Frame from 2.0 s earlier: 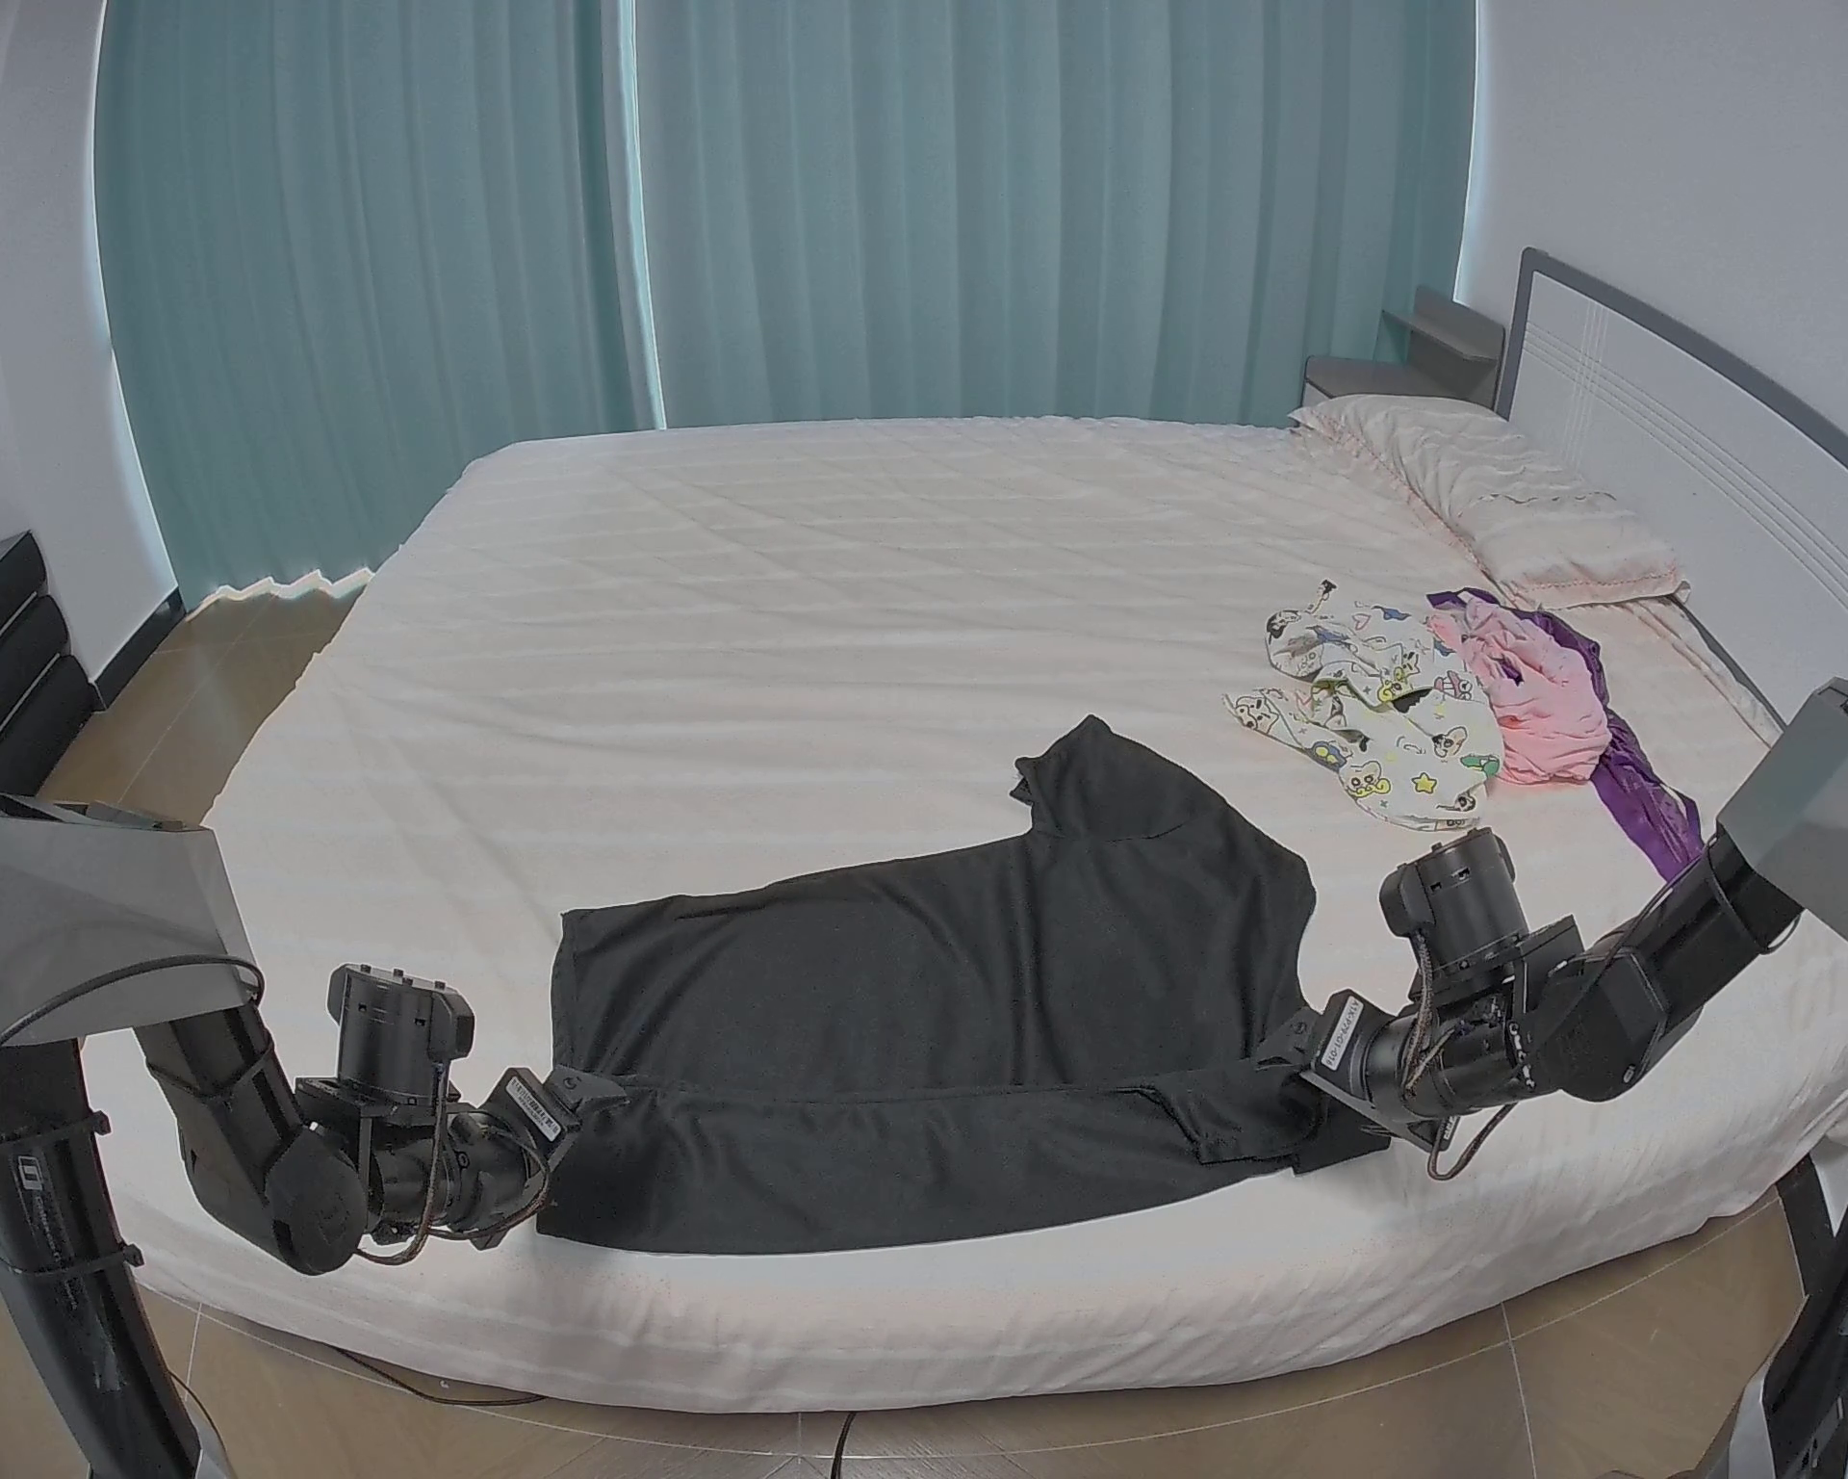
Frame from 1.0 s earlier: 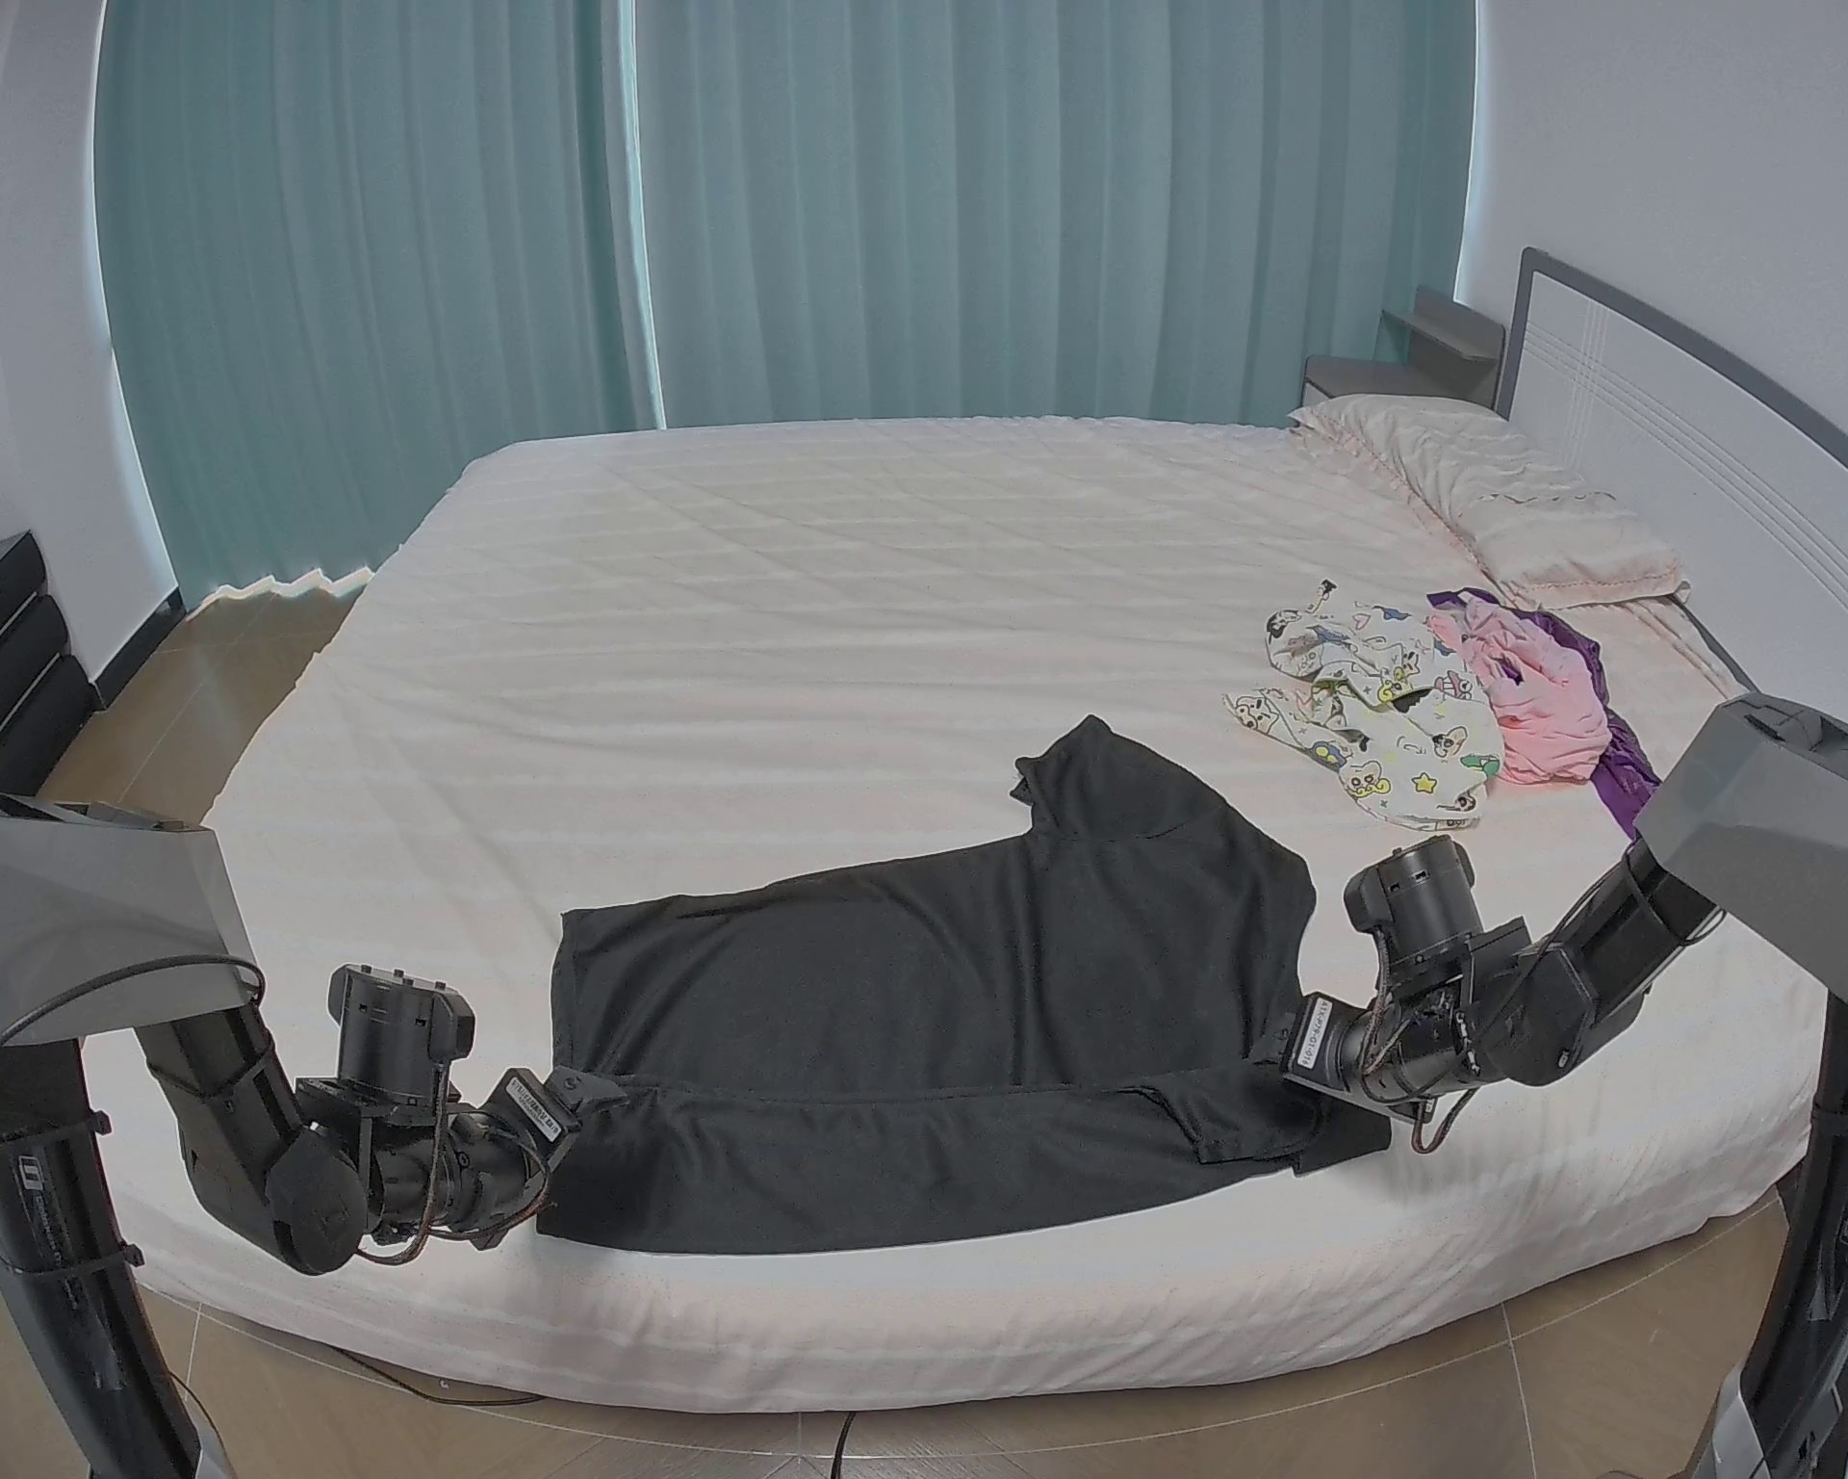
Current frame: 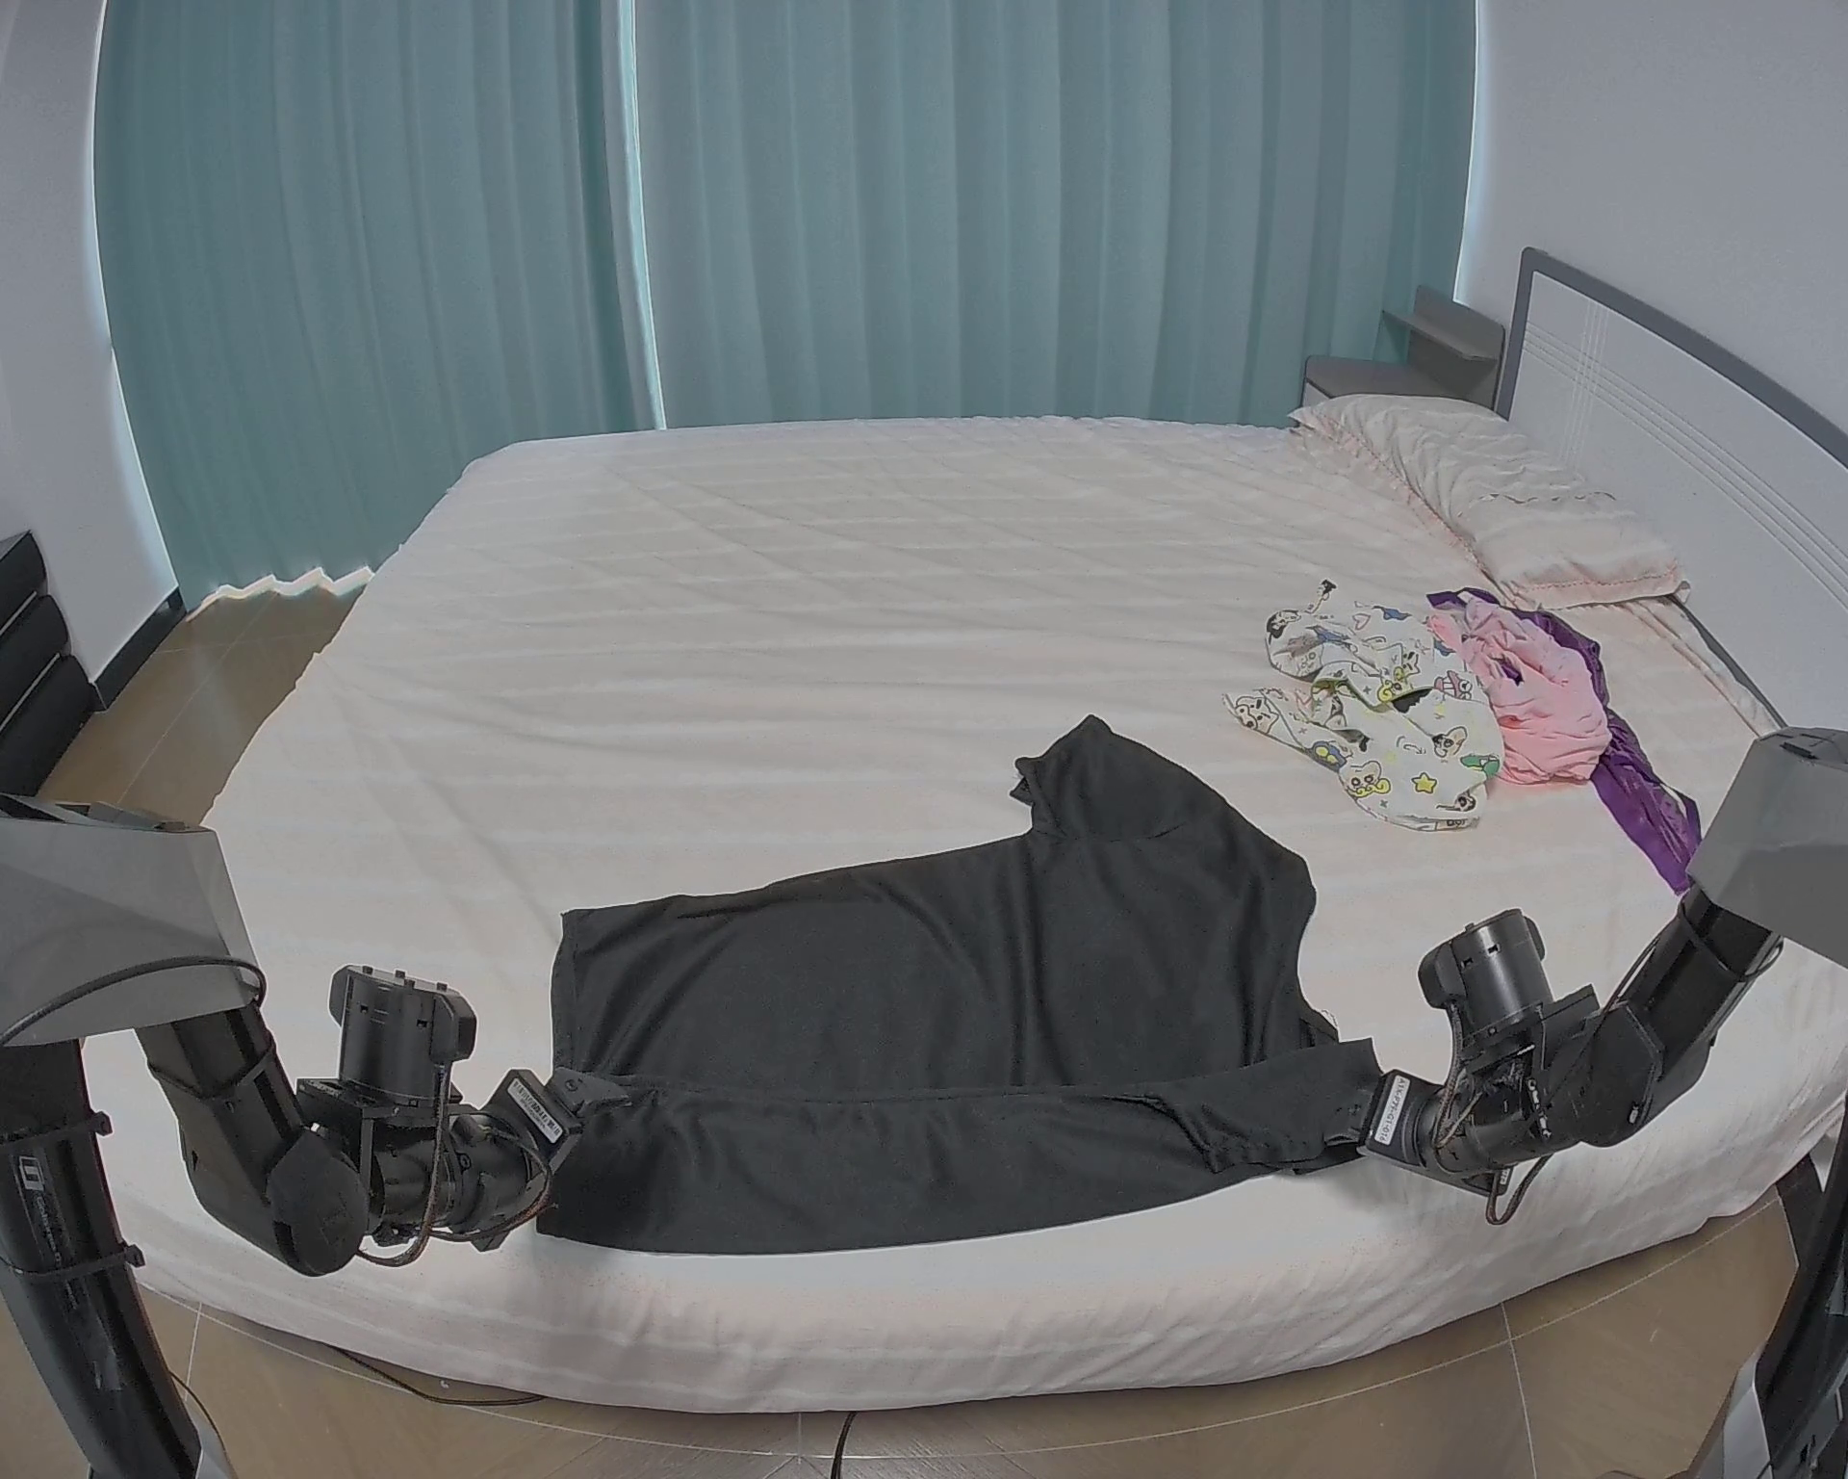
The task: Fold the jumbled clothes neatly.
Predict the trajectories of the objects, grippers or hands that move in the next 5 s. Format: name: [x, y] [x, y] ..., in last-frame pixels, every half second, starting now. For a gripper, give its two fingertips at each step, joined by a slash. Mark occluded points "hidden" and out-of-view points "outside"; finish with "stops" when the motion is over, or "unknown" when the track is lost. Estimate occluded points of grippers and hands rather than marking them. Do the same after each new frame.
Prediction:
black T-shirt: [976, 1026] [976, 1026] [976, 1026] [976, 1026] [976, 1026] [978, 1051] [981, 1079] [983, 1107] [985, 1130] stops
robot's left gripper: [547, 1197]/[620, 1100] [547, 1197]/[620, 1100] [546, 1197]/[620, 1100] [547, 1197]/[620, 1100] [544, 1179]/[616, 1082] [534, 1171]/[607, 1078] [517, 1202]/[610, 1135] [515, 1260]/[625, 1236] [544, 1277]/[560, 1274] [532, 1309]/[540, 1308] [483, 1278]/[599, 1259]
robot's right gripper: [1335, 1132]/[1435, 1168] [1313, 1029]/[1426, 1080] [1258, 1011]/[1363, 1076] [1245, 1090]/[1350, 1146] [1310, 1072]/[1415, 1131] [1346, 1076]/[1439, 1136] [1349, 1098]/[1443, 1153] [1340, 1120]/[1436, 1170] stops

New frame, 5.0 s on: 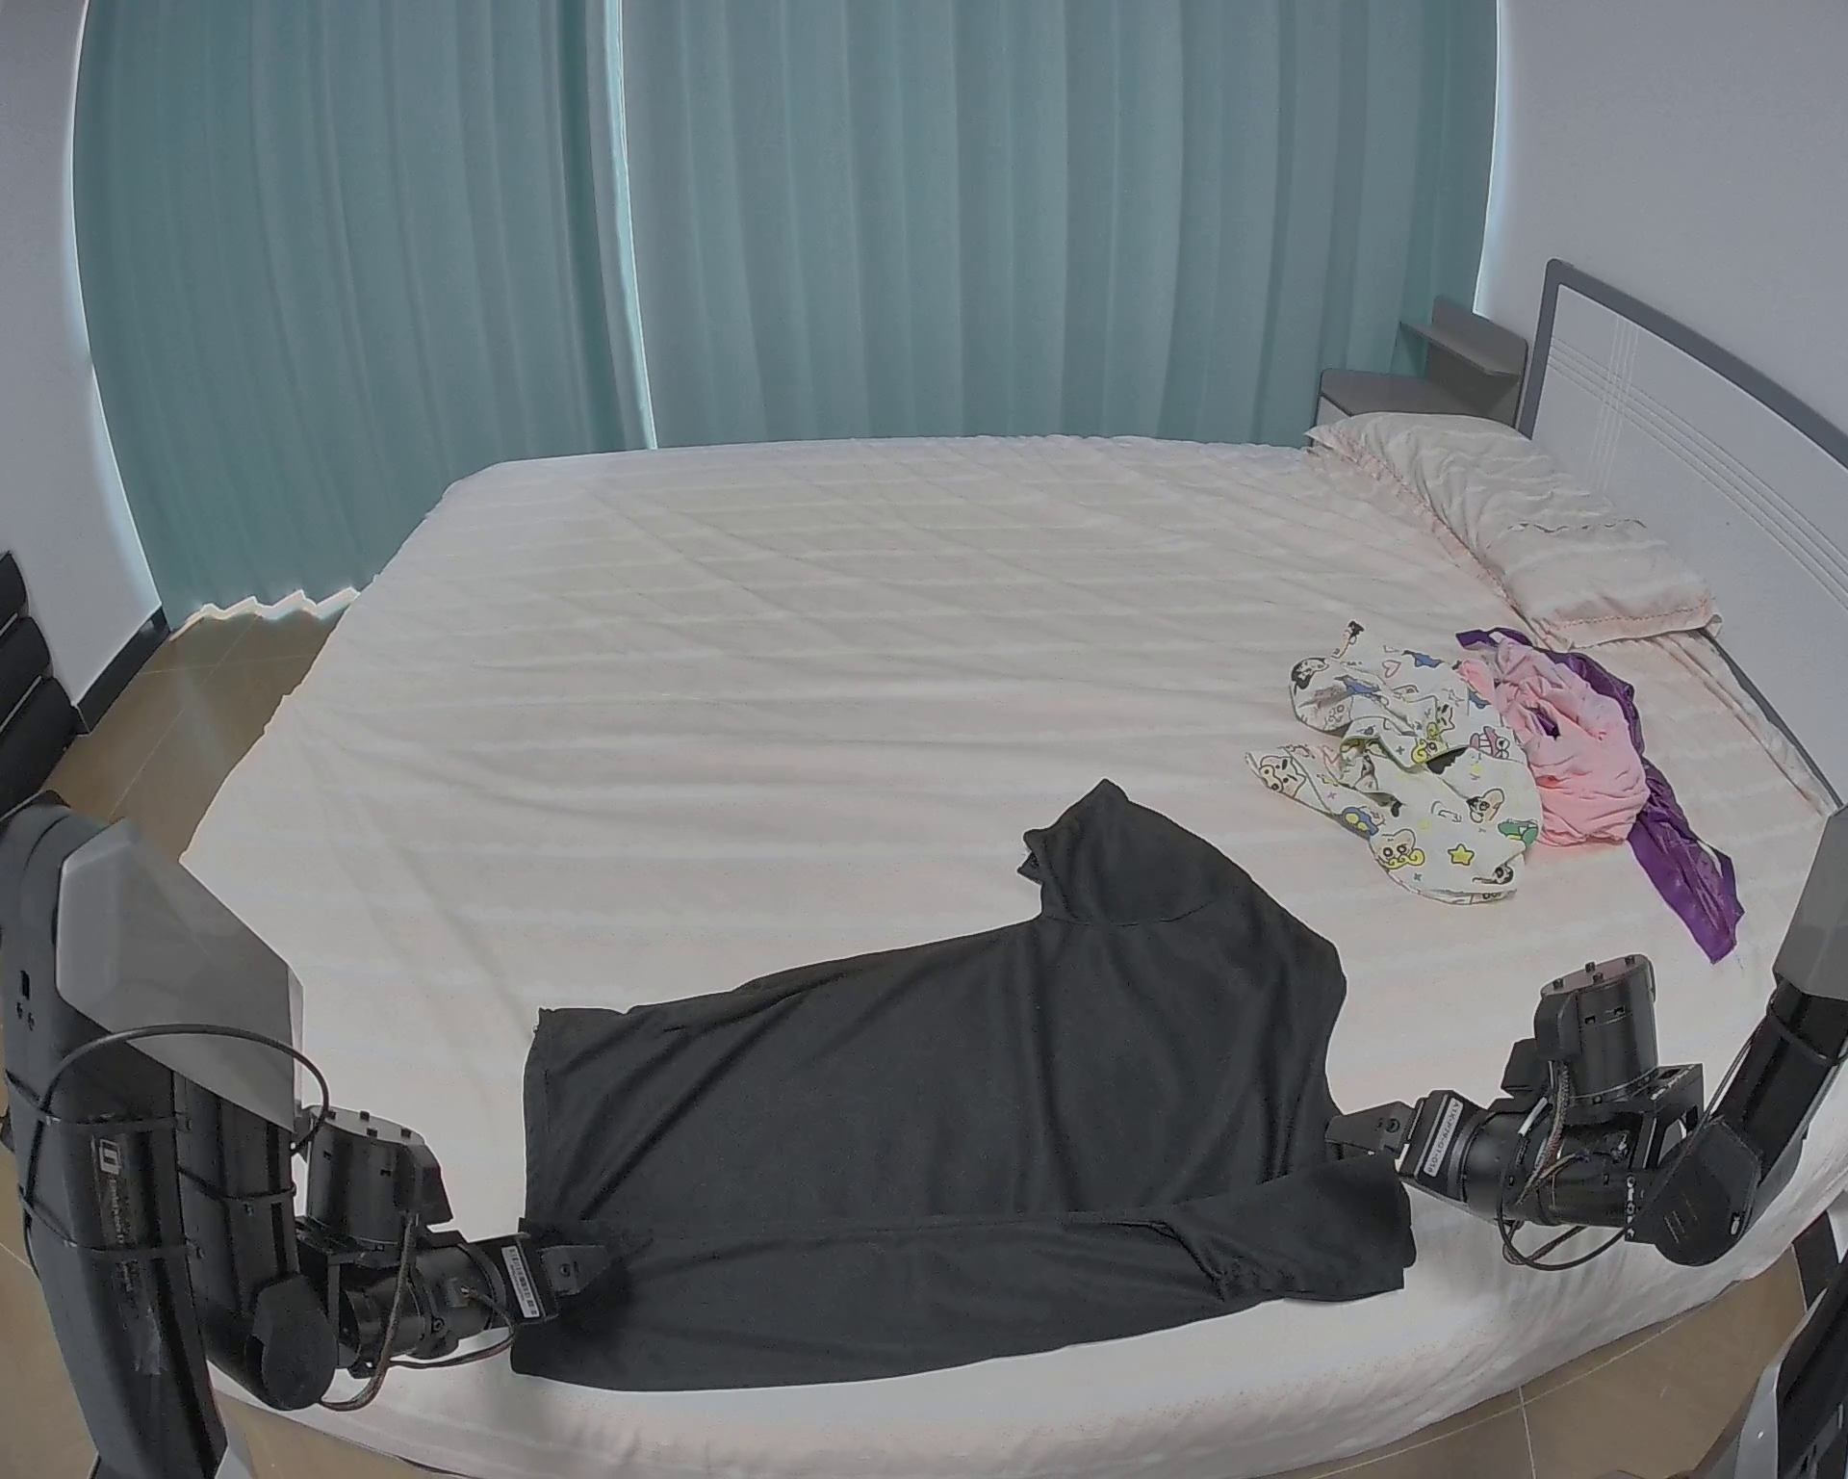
robot's left gripper: [483, 1278]/[599, 1259] [509, 1239]/[618, 1208] [555, 1225]/[561, 1223] [537, 1228]/[543, 1226] [535, 1224]/[541, 1222] [529, 1219]/[535, 1217] [505, 1206]/[510, 1204] [497, 1231]/[503, 1229] [508, 1237]/[513, 1236] [495, 1250]/[554, 1232] [461, 1217]/[559, 1178]
robot's right gripper: [1335, 1127]/[1432, 1176] [1333, 1130]/[1431, 1177] [1337, 1133]/[1437, 1174] [1327, 1133]/[1423, 1146] [1319, 1150]/[1383, 1152] [1360, 1138]/[1365, 1138] [1367, 1087]/[1371, 1087] [1366, 1070]/[1370, 1071] [1356, 1068]/[1361, 1068] [1321, 1079]/[1382, 1090] [1364, 1063]/[1434, 1109]

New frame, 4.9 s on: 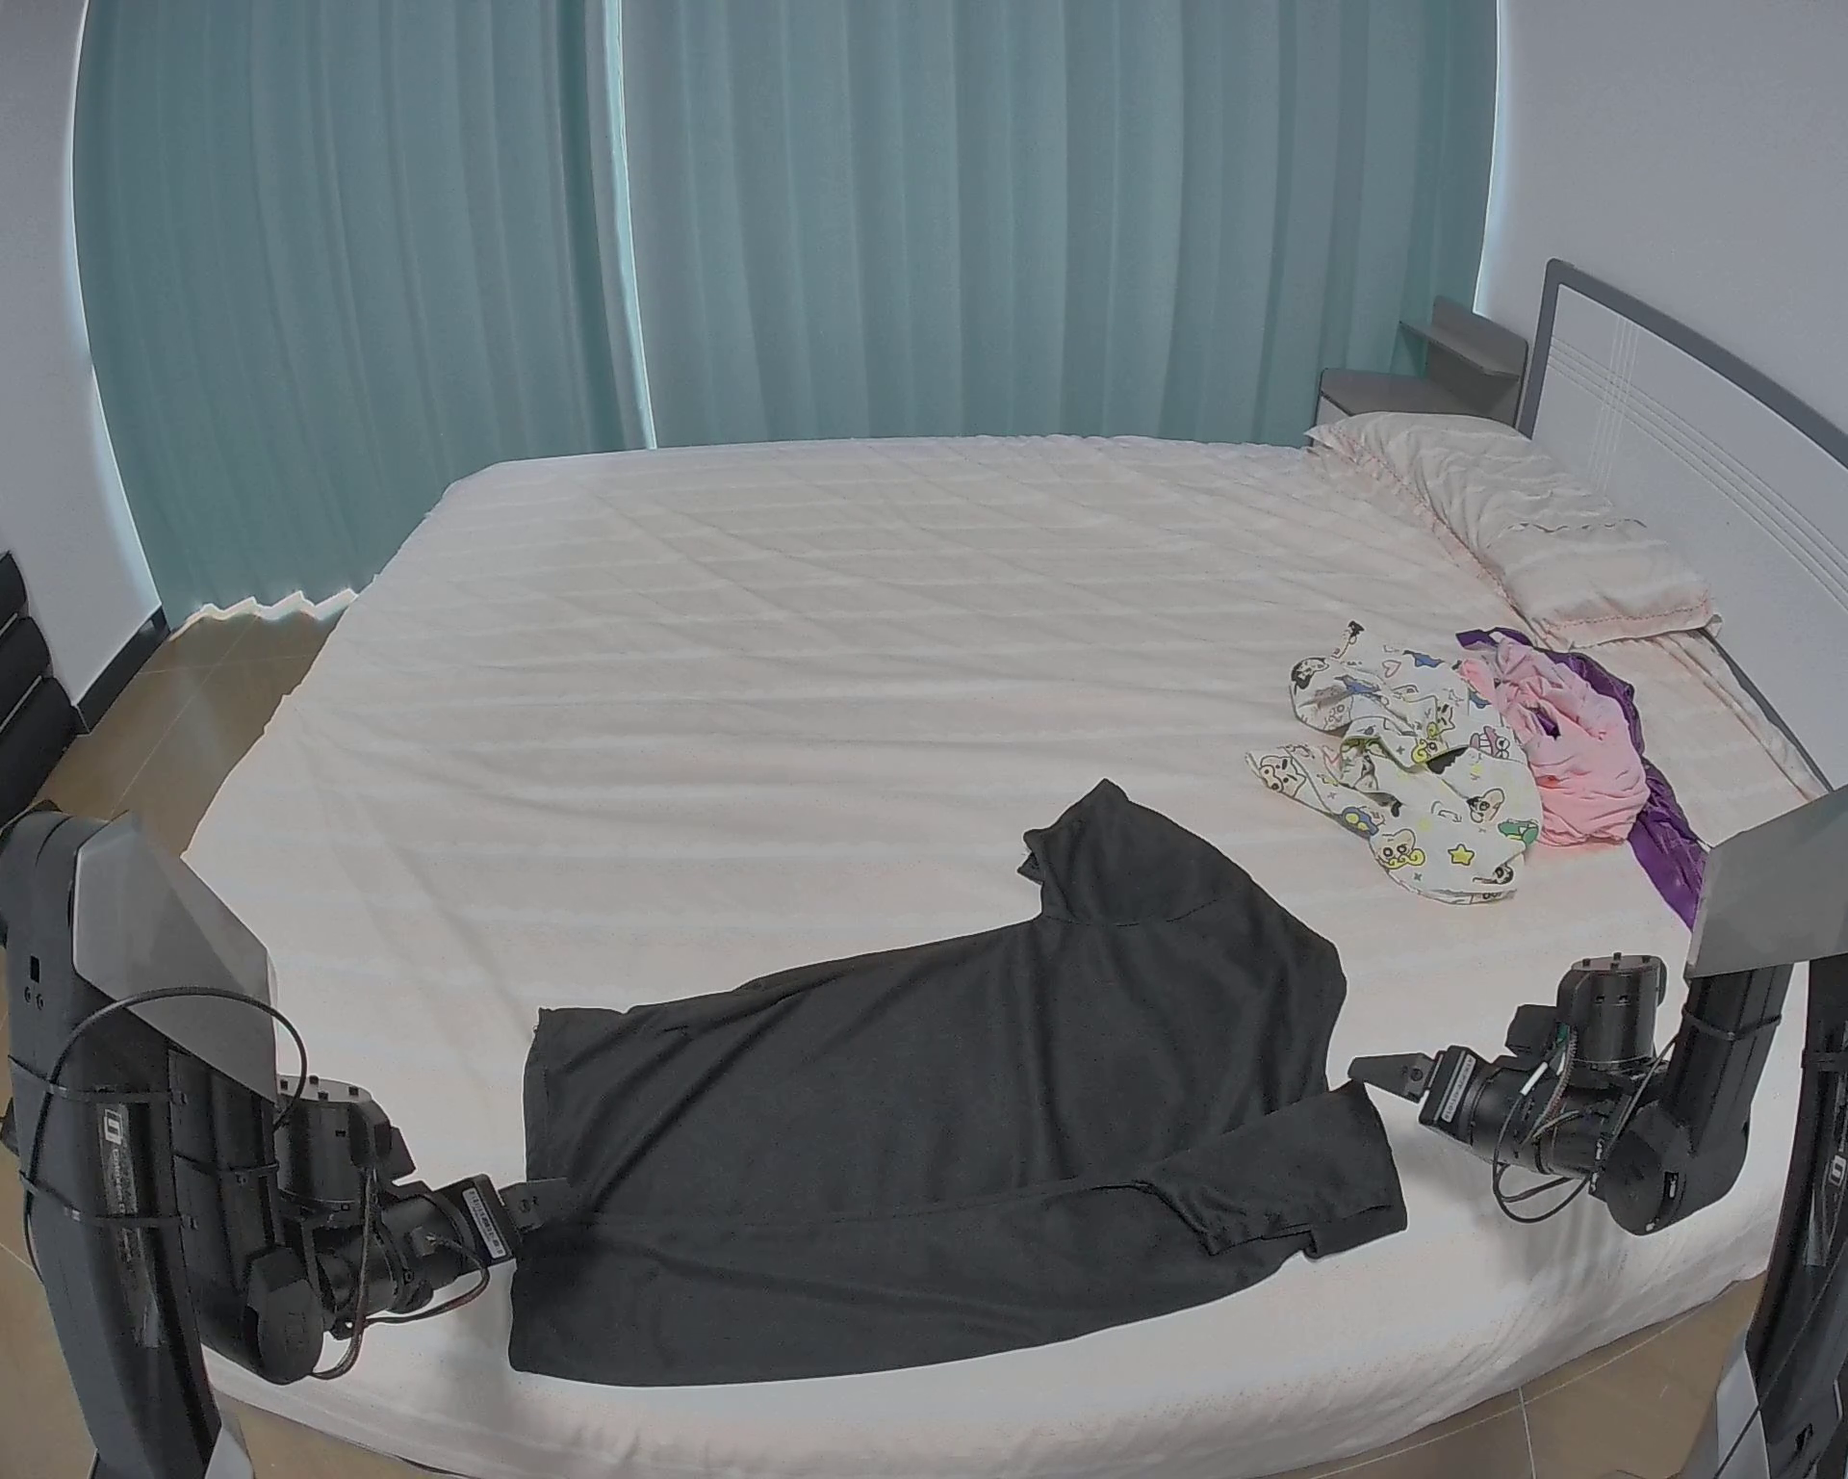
black T-shirt: [979, 1130] [979, 1150] [970, 1168] [924, 1173] [924, 1175] [924, 1176] [924, 1176] [919, 1173] stops
robot's left gripper: [463, 1227]/[563, 1192] [462, 1201]/[555, 1151] [464, 1202]/[555, 1148] [453, 1162]/[539, 1102] [457, 1062]/[549, 1012] [451, 1057]/[545, 1014] [461, 1072]/[552, 1030] [485, 1042]/[491, 1039] [467, 1009]/[472, 1005] stops
robot's right gripper: [1356, 1064]/[1427, 1108] [1356, 1069]/[1428, 1114] [1355, 1070]/[1427, 1115] [1350, 1073]/[1423, 1116] [1337, 1085]/[1411, 1124] [1330, 1096]/[1405, 1134] [1327, 1100]/[1403, 1138] [1324, 1103]/[1400, 1140] [1326, 1063]/[1400, 1099] [1269, 942]/[1349, 985] [1197, 904]/[1289, 931]

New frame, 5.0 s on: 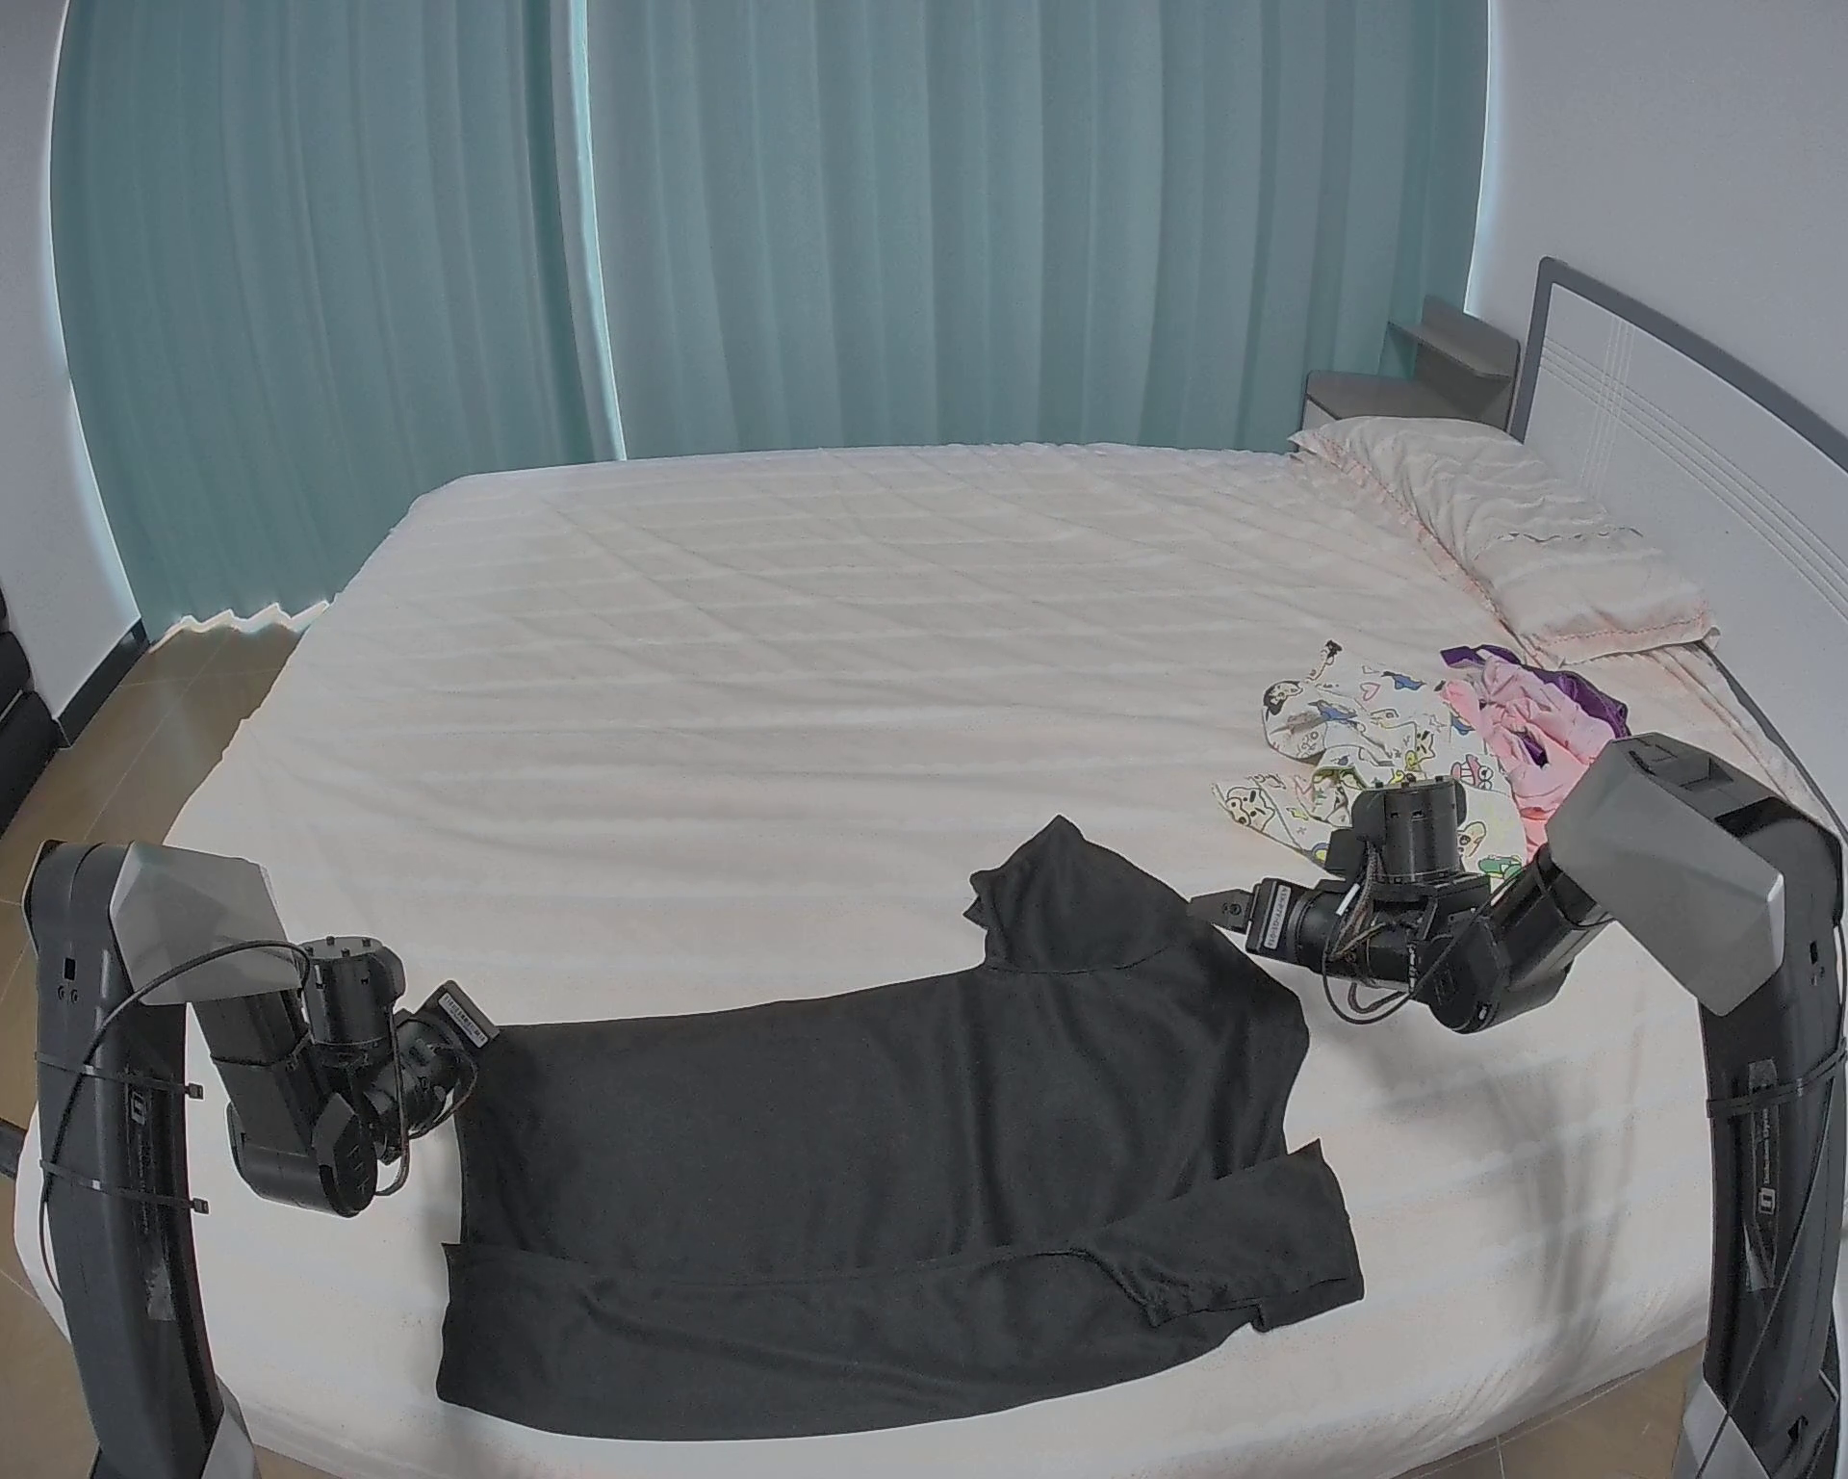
black T-shirt: [910, 1170] [910, 1170] [910, 1167] [910, 1162] [910, 1157] [908, 1155] [907, 1157] [906, 1161] [904, 1171] [901, 1196] [898, 1221]
robot's left gripper: [469, 1019]/[475, 1014] [471, 1030]/[476, 1025] [471, 1031]/[476, 1026] [470, 1023]/[475, 1018] [452, 988]/[456, 983] [440, 979]/[444, 974] [436, 980]/[441, 975] [431, 980]/[436, 974] [421, 989]/[426, 984] [423, 1009]/[428, 1005] [423, 1069]/[430, 1066]
robot's right gripper: [1197, 904]/[1289, 931] [1151, 904]/[1243, 925] [1145, 909]/[1218, 925] [1209, 904]/[1214, 905] [1223, 864]/[1228, 866] [1221, 854]/[1226, 856] [1235, 867]/[1240, 869] [1250, 876]/[1256, 878] [1263, 897]/[1268, 899] [1284, 945]/[1290, 946] [1303, 1011]/[1308, 1012]

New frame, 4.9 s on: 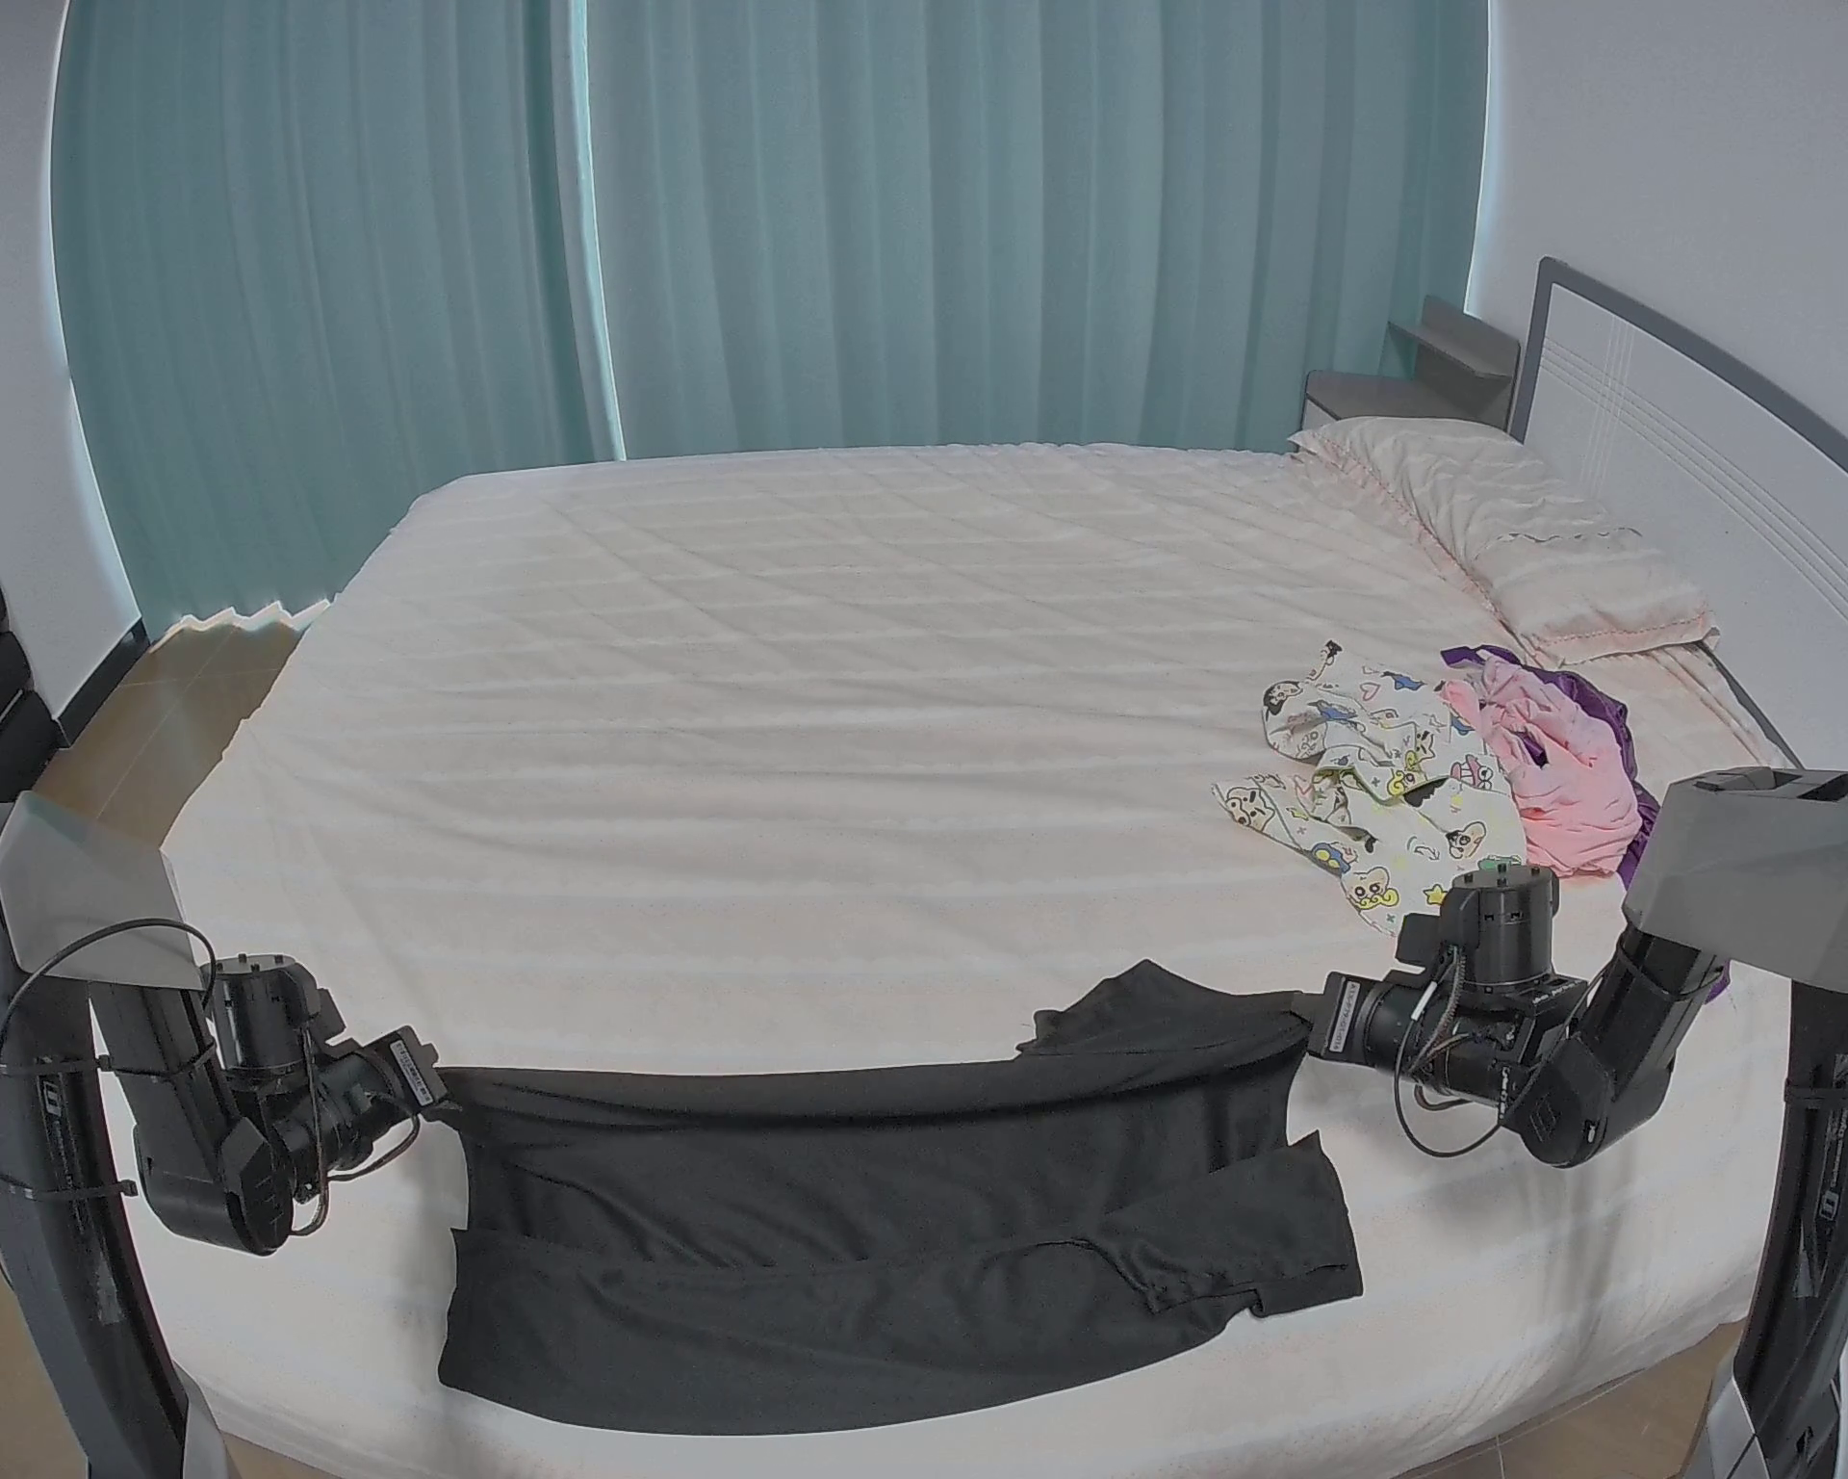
robot's left gripper: [423, 1055]/[429, 1052] [434, 1124]/[441, 1122] [429, 1187]/[475, 1172] [389, 1177]/[466, 1117] [420, 1173]/[475, 1088] [428, 1211]/[486, 1128] stops
robot's right gripper: [1298, 997]/[1304, 998] [1305, 1065]/[1311, 1066] [1272, 1090]/[1338, 1094] [1283, 1055]/[1377, 1081] [1300, 1065]/[1381, 1119] [1275, 1061]/[1354, 1116] [1278, 1086]/[1286, 1092] [1295, 1105]/[1302, 1109] [1282, 1064]/[1361, 1116] [1196, 1045]/[1284, 1073] [1167, 1051]/[1254, 1073]

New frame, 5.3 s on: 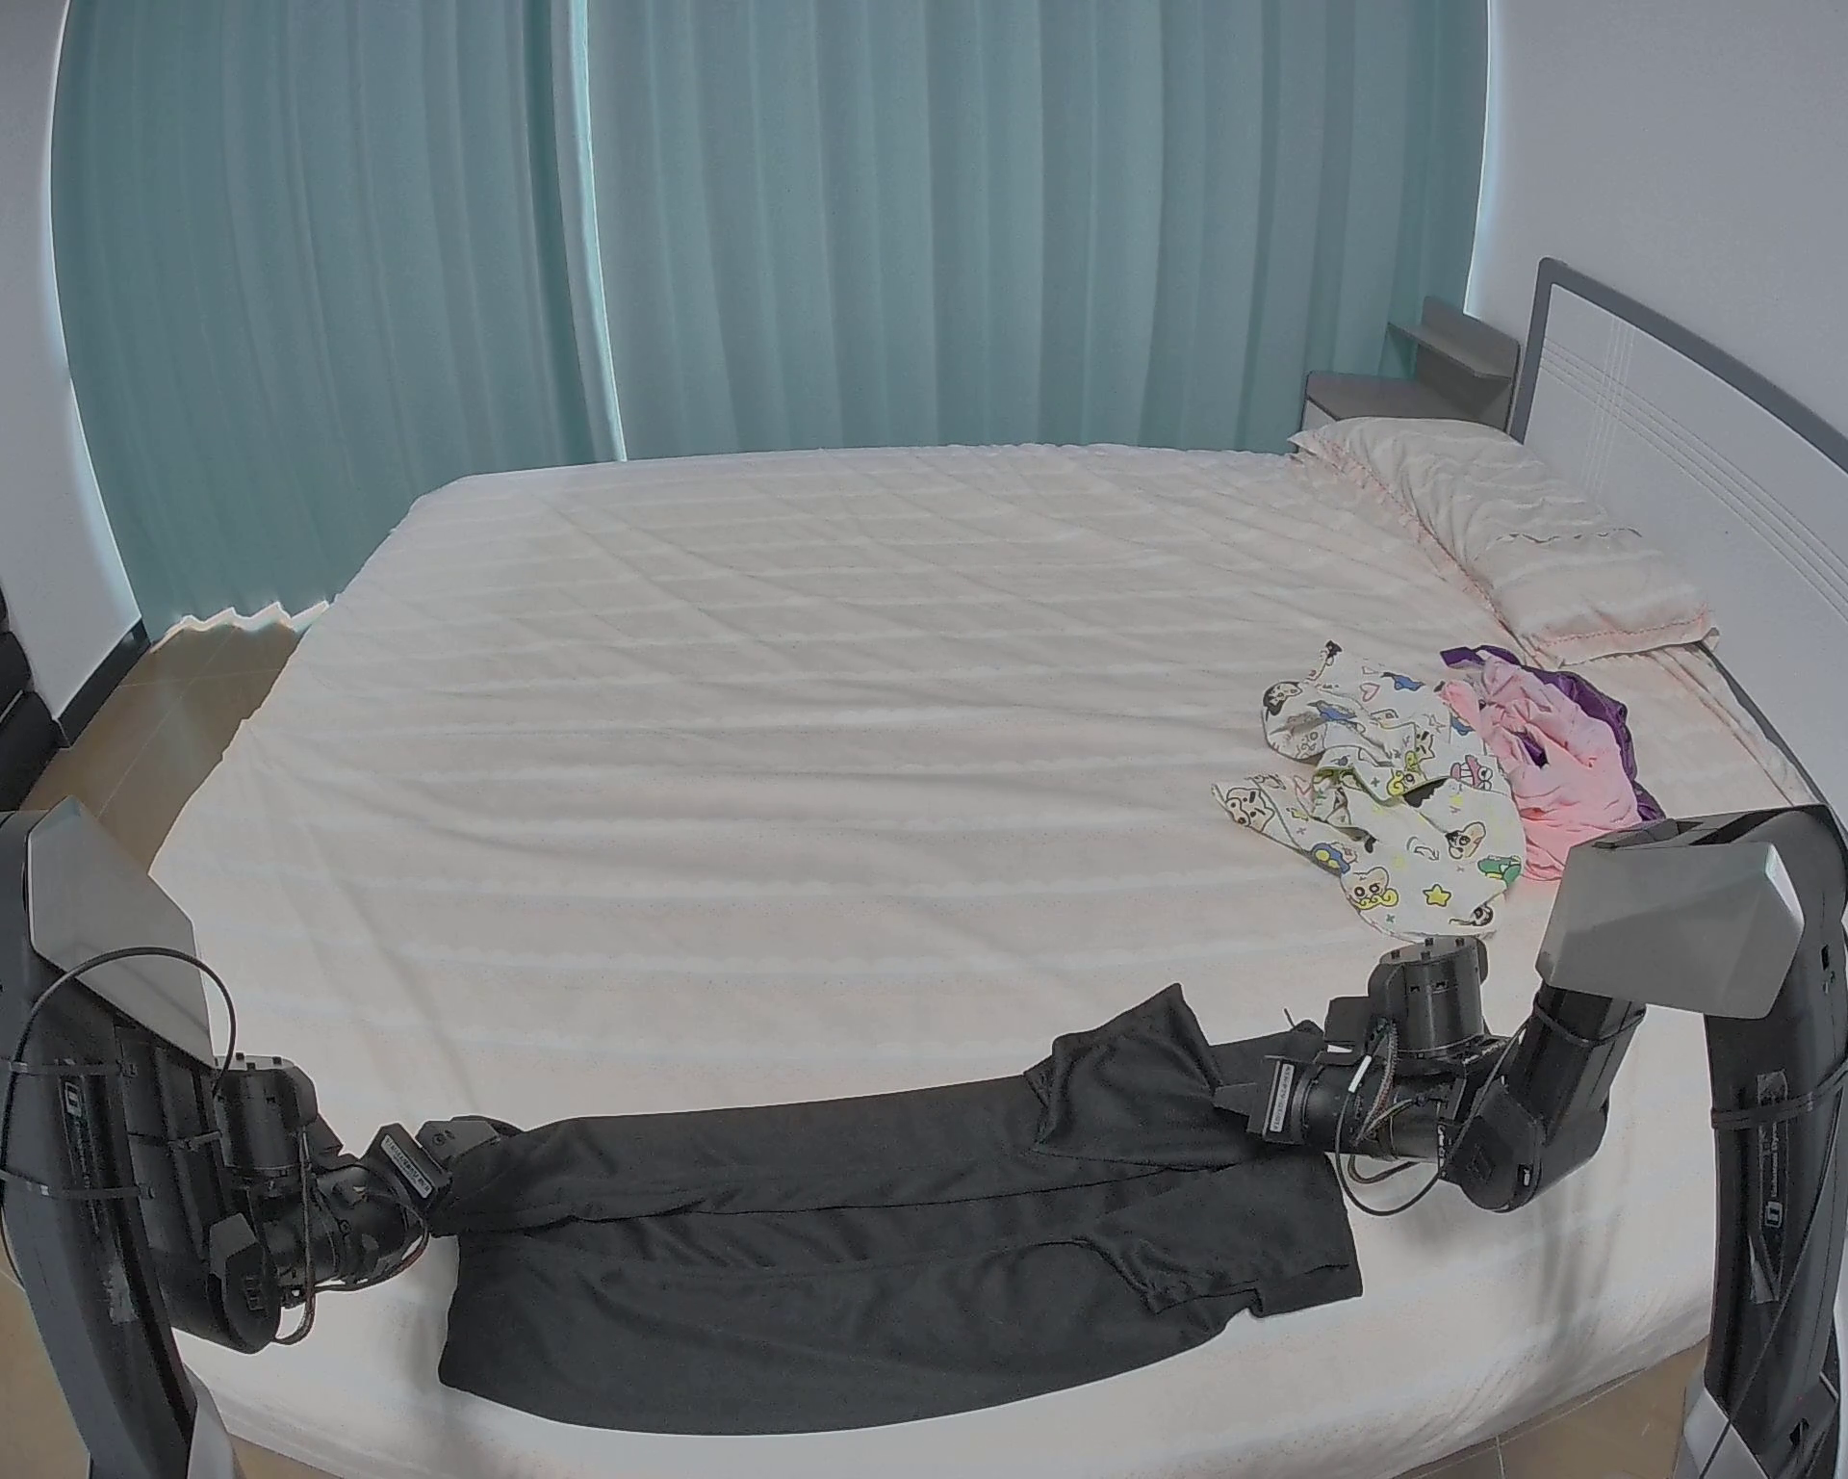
black T-shirt: [901, 1236] [895, 1239] [895, 1242] [895, 1242] [895, 1242] [897, 1205] [898, 1195] stops
robot's left gripper: [430, 1218]/[489, 1136] [429, 1218]/[490, 1137] [429, 1218]/[490, 1137] [418, 1202]/[477, 1119] [410, 1184]/[469, 1100] [406, 1168]/[466, 1085] [421, 1177]/[499, 1104] [433, 1202]/[509, 1142] [443, 1129]/[447, 1125] [439, 1092]/[444, 1088] [438, 1083]/[443, 1078]
robot's right gripper: [1219, 1091]/[1228, 1092] [1248, 1102]/[1252, 1103] [1262, 1111]/[1266, 1112] [1269, 1115]/[1273, 1116] [1226, 1105]/[1308, 1115] [1247, 1065]/[1327, 1084] [1250, 1054]/[1330, 1077] [1249, 1056]/[1329, 1080] [1249, 1060]/[1329, 1083] [1247, 1055]/[1327, 1091] [1255, 1058]/[1288, 1072]

